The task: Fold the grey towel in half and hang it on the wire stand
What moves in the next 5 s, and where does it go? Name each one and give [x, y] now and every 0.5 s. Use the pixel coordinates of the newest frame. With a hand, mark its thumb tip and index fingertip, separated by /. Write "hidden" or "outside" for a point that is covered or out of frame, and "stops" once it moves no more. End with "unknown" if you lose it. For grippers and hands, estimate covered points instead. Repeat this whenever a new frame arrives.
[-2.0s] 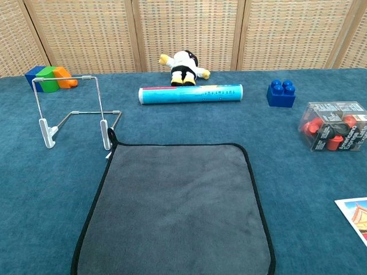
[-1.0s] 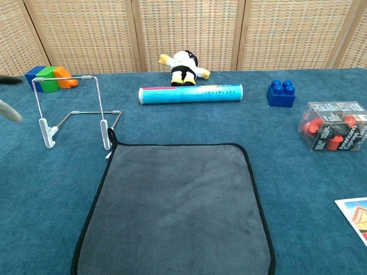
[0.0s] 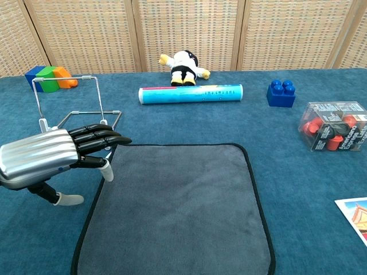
grey and blue towel: [175, 213] [175, 213] [175, 213] [175, 213] [175, 213] [175, 213] [175, 213] [177, 213] [185, 213] [202, 213] [213, 211]
five-fingered robot hand: [83, 199]/[110, 180] [90, 201]/[118, 183] [95, 202]/[122, 186] [95, 201]/[120, 188] [96, 198]/[119, 189] [99, 195]/[118, 190] [101, 195]/[111, 194] [107, 190]/[113, 189] [133, 180]/[139, 180] [179, 174]/[185, 174] [212, 176]/[218, 176]

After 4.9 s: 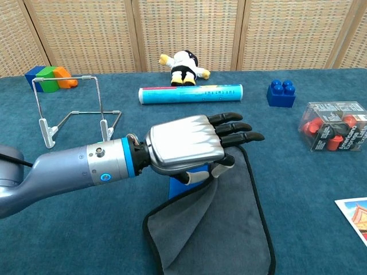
grey and blue towel: [212, 211] [217, 210] [219, 210] stops
five-fingered robot hand: [208, 175]/[214, 175] [227, 180]/[240, 177] [233, 184]/[286, 163] [214, 167]/[275, 127] [168, 204]/[208, 188] [160, 224]/[197, 212] [166, 233]/[204, 222] [186, 228]/[198, 231] [207, 221]/[222, 227] [232, 239]/[297, 233] [249, 248]/[349, 224]

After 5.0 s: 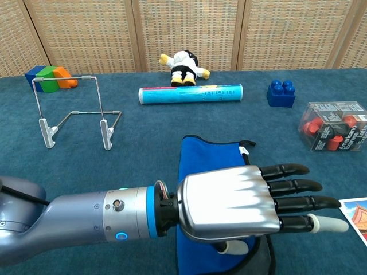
five-fingered robot hand: [248, 248]/[348, 227] [263, 246]/[366, 196] [276, 258]/[364, 191] [263, 210]/[345, 132] [210, 155]/[261, 90] [189, 143]/[225, 87] [186, 151]/[217, 98] [187, 154]/[216, 103] [187, 147]/[212, 108] [186, 148]/[201, 122] [186, 150]/[193, 135]

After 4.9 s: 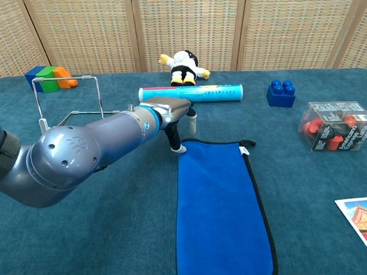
grey and blue towel: [221, 212] [221, 212] [221, 212] [221, 212] [222, 211] [221, 210] [219, 206] [203, 165] [177, 104] [136, 62] [84, 50]
five-fingered robot hand: [186, 150]/[193, 134] [188, 153]/[193, 141] [188, 154]/[192, 142] [187, 154]/[188, 144] [186, 157]/[185, 148] [185, 152]/[183, 144] [183, 147]/[181, 138] [177, 105]/[175, 96] [152, 47]/[149, 36] [107, 8]/[106, 5] outside

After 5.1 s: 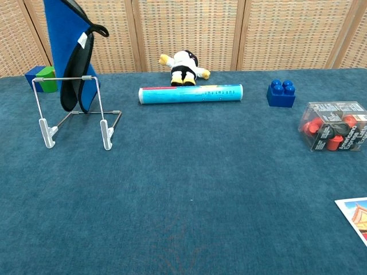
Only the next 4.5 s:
grey and blue towel: [73, 49] [74, 49] [67, 53] [75, 53] [70, 59] [60, 65] [59, 68] [62, 80] [68, 93] [73, 96]
five-fingered robot hand: outside outside outside outside [13, 9]/[13, 0] [7, 14]/[6, 3] outside outside [0, 85]/[8, 63] [0, 80]/[19, 42]

